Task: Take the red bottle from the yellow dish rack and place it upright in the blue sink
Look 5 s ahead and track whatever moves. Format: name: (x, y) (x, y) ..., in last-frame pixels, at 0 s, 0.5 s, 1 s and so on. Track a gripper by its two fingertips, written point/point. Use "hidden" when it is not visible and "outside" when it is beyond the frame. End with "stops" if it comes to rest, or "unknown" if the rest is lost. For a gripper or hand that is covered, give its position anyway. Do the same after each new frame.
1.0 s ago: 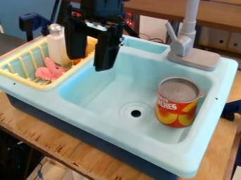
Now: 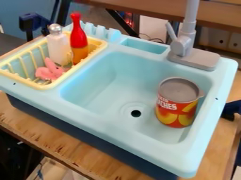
red bottle with orange label: (79, 41) (79, 41) (79, 41) (79, 41) (81, 37) (83, 33) (85, 28) (99, 35) (109, 43) (116, 55) (118, 65)
black robot gripper: outside (52, 3)/(74, 11) (56, 12)/(76, 18) (60, 22)/(78, 25) (65, 17)/(80, 20) (69, 9)/(82, 11) (74, 1)/(84, 3) (94, 10)/(104, 12) (109, 19)/(120, 22) (115, 32)/(125, 35) (115, 45)/(128, 49)

